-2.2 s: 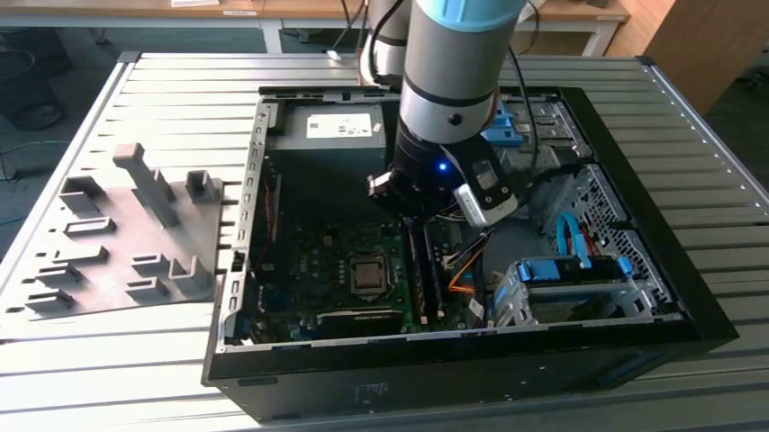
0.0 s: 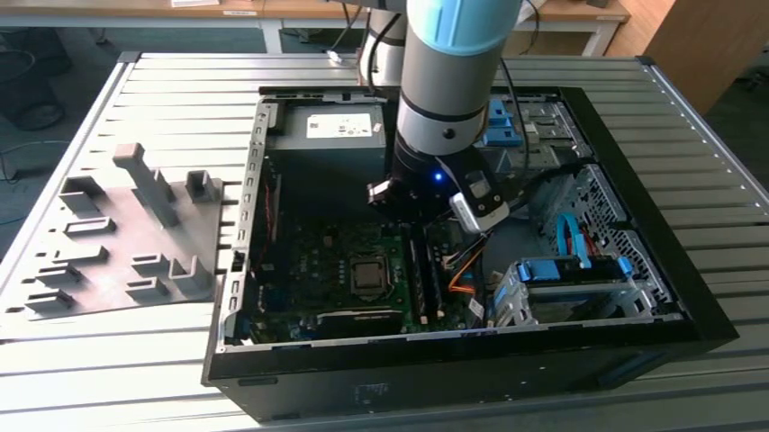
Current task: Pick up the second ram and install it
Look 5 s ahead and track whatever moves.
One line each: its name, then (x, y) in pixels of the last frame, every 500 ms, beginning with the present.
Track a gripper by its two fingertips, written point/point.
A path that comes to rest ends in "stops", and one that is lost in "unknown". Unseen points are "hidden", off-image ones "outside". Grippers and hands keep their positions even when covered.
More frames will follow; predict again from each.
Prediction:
gripper: (418, 234)/(418, 234) (419, 238)/(419, 238) (421, 250)/(420, 250) (423, 264)/(423, 264) (425, 279)/(425, 279) (426, 285)/(426, 285) (426, 288)/(426, 288) (426, 288)/(425, 288) (427, 283)/(427, 283) (426, 275)/(425, 275) (422, 259)/(422, 259)

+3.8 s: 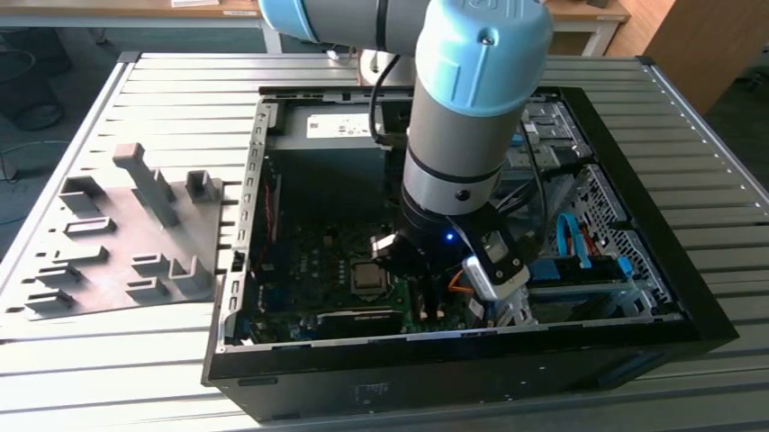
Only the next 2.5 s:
gripper: (426, 286)/(426, 286) (427, 280)/(426, 280) (424, 265)/(424, 265) (422, 254)/(422, 254) stops

